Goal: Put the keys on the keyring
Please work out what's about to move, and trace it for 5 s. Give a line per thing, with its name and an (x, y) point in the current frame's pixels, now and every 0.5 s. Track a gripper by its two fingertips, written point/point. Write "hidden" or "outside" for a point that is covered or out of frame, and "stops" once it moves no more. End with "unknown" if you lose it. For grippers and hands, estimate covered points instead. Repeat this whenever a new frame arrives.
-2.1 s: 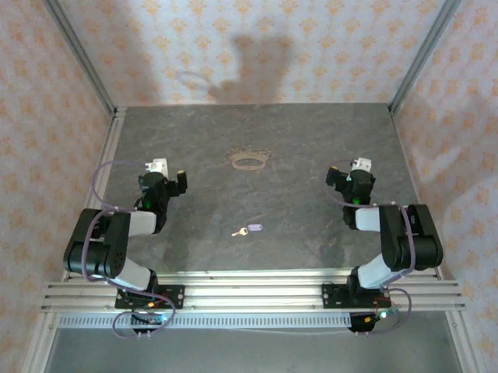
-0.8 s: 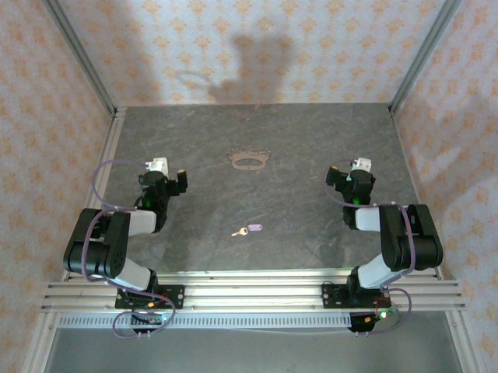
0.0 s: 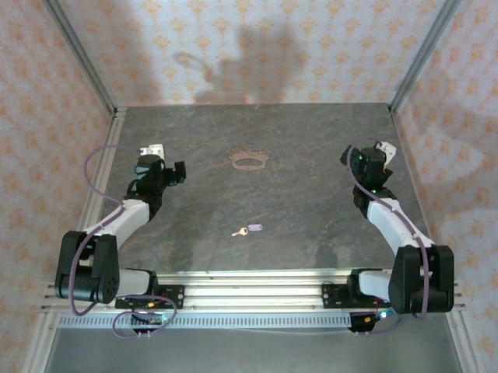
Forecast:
robot's left gripper: (150, 166)/(177, 164) (164, 157)/(192, 153) (179, 159)/(206, 154) (190, 165)/(216, 161) (192, 168)/(217, 163) (197, 167)/(222, 160) (198, 167)/(222, 160) (201, 163)/(224, 156) (202, 164)/(225, 156) stops
robot's right gripper: (354, 150)/(378, 166) (343, 157)/(365, 172) (310, 156)/(326, 165) (286, 158)/(301, 164) (275, 158)/(288, 162) (270, 157)/(281, 161) (268, 156)/(279, 159) (265, 155)/(275, 157) (264, 157)/(273, 160) (259, 159)/(268, 161) (256, 158)/(265, 159)

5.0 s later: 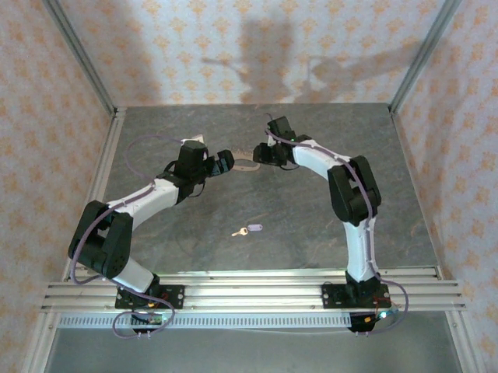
metal keyring plate with rings: (243, 159) (243, 159) (243, 159) (243, 159) (243, 159) (243, 159) (243, 159) (242, 160) (241, 161) (240, 162) (237, 171)
robot's left gripper: (206, 164)/(229, 157) (206, 164)/(229, 157) (206, 164)/(229, 157) (206, 164)/(229, 157) (207, 164)/(230, 157) (207, 163)/(230, 155) (207, 163)/(230, 156) (207, 163)/(230, 156) (209, 162)/(231, 155) (208, 160)/(230, 151) (199, 159)/(221, 148)
robot's right gripper: (256, 158)/(266, 159) (261, 157)/(269, 158) (259, 161)/(266, 160) (258, 160)/(264, 159) (258, 160)/(263, 159) (258, 157)/(263, 156) (259, 158)/(264, 157) (260, 159)/(264, 158) (263, 157)/(263, 157) (259, 160)/(259, 160) (256, 182)/(256, 182)

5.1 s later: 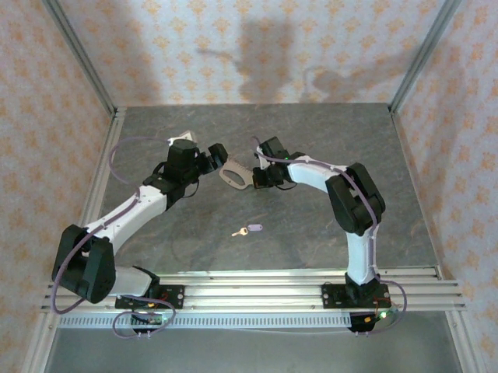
metal keyring plate with rings: (237, 173) (240, 178) (242, 180) (243, 180) (244, 181) (247, 173) (244, 161) (239, 156) (248, 161) (245, 161) (221, 170)
robot's left gripper: (199, 161)/(222, 150) (200, 162)/(223, 151) (201, 162)/(223, 151) (201, 162)/(223, 151) (201, 162)/(223, 151) (199, 157)/(222, 146) (211, 143)/(231, 136) (225, 136)/(236, 133) (233, 134)/(239, 132) (230, 135)/(239, 132) (216, 131)/(228, 127)
robot's right gripper: (256, 182)/(256, 182) (258, 186)/(263, 186) (261, 185)/(264, 185) (264, 185)/(265, 185) (266, 185)/(266, 185) (263, 175)/(263, 175) (252, 140)/(252, 140) (248, 142)/(248, 142) (247, 143)/(247, 143) (249, 144)/(249, 144) (226, 153)/(226, 153)

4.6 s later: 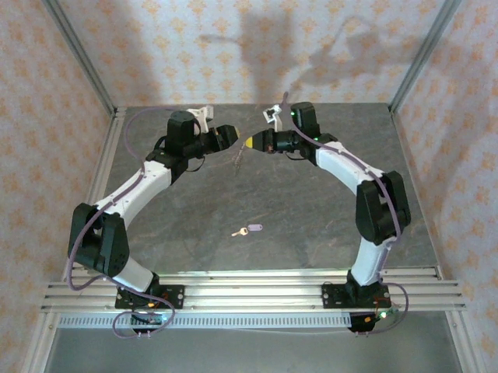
metal keyring plate with rings: (239, 159) (217, 173) (225, 181) (226, 186) (227, 191) (228, 196) stops
robot's left gripper: (227, 135)/(237, 132) (214, 130)/(226, 125) stops
robot's right gripper: (247, 144)/(247, 144) (223, 154)/(223, 154) (228, 169)/(228, 169) (245, 189)/(245, 189) (249, 189)/(250, 189) stops

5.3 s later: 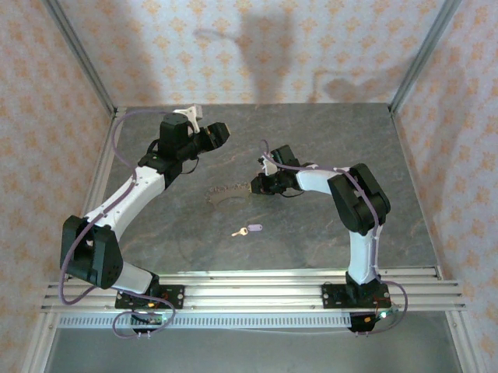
metal keyring plate with rings: (228, 196) (228, 196) (228, 196) (231, 186) (235, 174) (240, 162) (234, 151) (231, 150) (232, 146) stops
robot's left gripper: (215, 133)/(227, 128) (215, 133)/(227, 128) (215, 133)/(227, 128) (215, 133)/(227, 129) (209, 131)/(222, 125) (215, 131)/(227, 128) (226, 126)/(233, 124) (232, 124)/(237, 123) (234, 123)/(238, 122) stops
robot's right gripper: (251, 190)/(253, 190) (251, 190)/(253, 190) (252, 190)/(253, 190) (252, 191)/(252, 191) (251, 186)/(251, 186) (248, 149)/(248, 149) (243, 133)/(243, 133) (241, 130)/(241, 130) (240, 124)/(240, 124) stops

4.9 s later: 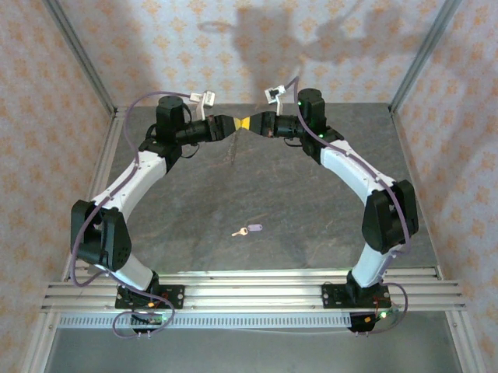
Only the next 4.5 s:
metal keyring plate with rings: (234, 146) (234, 145) (230, 147) (230, 149) (231, 150) (250, 154) (255, 156) (254, 156) (255, 154) (251, 152)
robot's left gripper: (237, 124)/(241, 123) (236, 121)/(240, 120) (238, 114)/(242, 114) (235, 117)/(240, 117) (237, 122)/(242, 122) (244, 129)/(246, 129) (245, 131)/(245, 131) (247, 130)/(247, 130) stops
robot's right gripper: (242, 124)/(242, 124) (241, 124)/(241, 124) (241, 126)/(241, 126) (241, 128)/(241, 128) (241, 128)/(241, 128) (246, 126)/(246, 126) (246, 127)/(246, 127) (272, 111)/(278, 116) (282, 117)/(290, 123) (265, 133)/(270, 136)

